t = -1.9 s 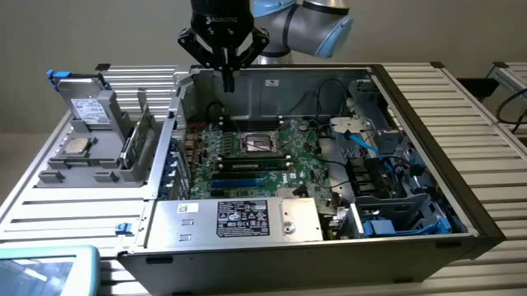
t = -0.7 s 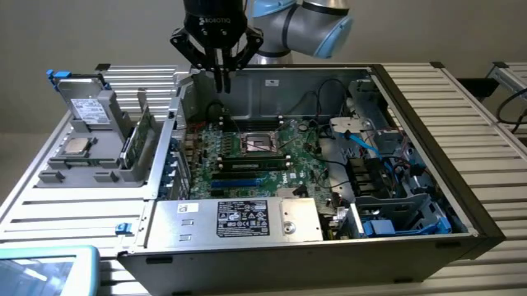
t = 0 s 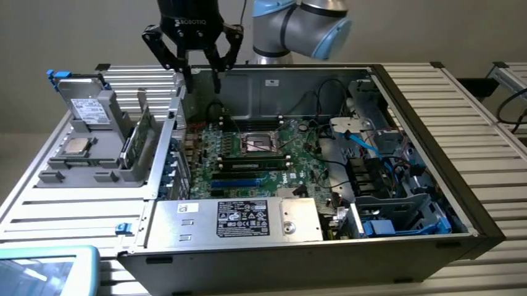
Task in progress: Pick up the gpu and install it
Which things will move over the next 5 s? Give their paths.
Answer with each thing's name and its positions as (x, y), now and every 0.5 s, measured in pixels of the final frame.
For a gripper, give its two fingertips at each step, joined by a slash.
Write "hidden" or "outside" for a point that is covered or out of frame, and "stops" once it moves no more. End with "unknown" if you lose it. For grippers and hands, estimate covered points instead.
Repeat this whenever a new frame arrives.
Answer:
gripper: (215, 89)/(195, 89) (203, 90)/(179, 90) (190, 92)/(165, 92) (176, 93)/(152, 93) (163, 93)/(139, 93) (150, 94)/(126, 94) (137, 94)/(113, 94) (125, 95)/(102, 95) (116, 94)/(93, 94) stops

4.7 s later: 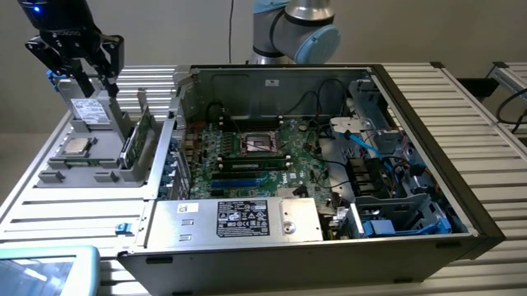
gripper: (114, 93)/(91, 93) (113, 93)/(91, 93) (113, 93)/(91, 93) (115, 95)/(93, 95) (121, 99)/(99, 99) (123, 102)/(101, 102) (125, 105)/(104, 105) (127, 109)/(106, 108) (129, 112)/(108, 111) (131, 114)/(111, 114) (136, 117)/(116, 116)

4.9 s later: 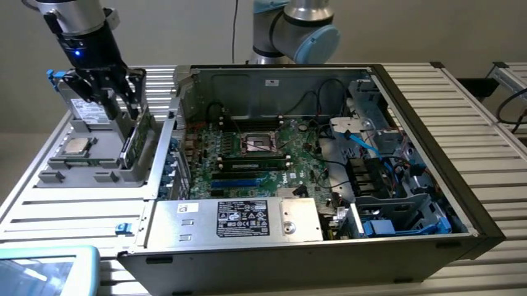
gripper: (135, 116)/(115, 116) (140, 119)/(120, 119) (141, 122)/(122, 122) (142, 126)/(123, 126) (142, 131)/(123, 131) (141, 134)/(122, 134) (141, 136)/(122, 136) (142, 137)/(123, 137) (143, 137)/(124, 137) (142, 137)/(125, 137) (138, 137)/(129, 137)

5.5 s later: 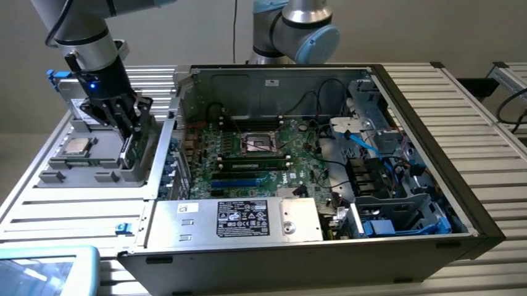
green graphics card with black cooler: (136, 139) (132, 132) (128, 124) (124, 117) (119, 109) (114, 99) (110, 88) (106, 78) (101, 68) (97, 59) (95, 55)
gripper: (138, 137)/(129, 137) (135, 133)/(127, 133) (131, 125)/(122, 125) (127, 116)/(117, 116) (120, 104)/(110, 104) (115, 94)/(105, 94) (111, 83)/(100, 83) (106, 72)/(95, 72) (101, 63)/(90, 63) (96, 52)/(85, 52) (95, 48)/(84, 48)

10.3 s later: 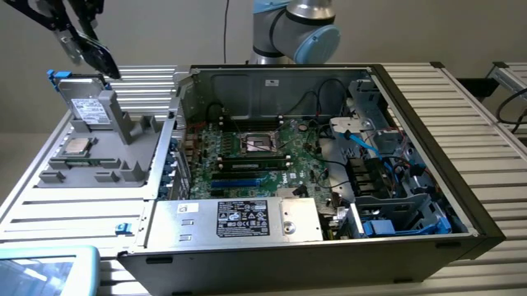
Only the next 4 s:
green graphics card with black cooler: (88, 52) (86, 52) (84, 52) (82, 52) (80, 51) (78, 51) (76, 51) stops

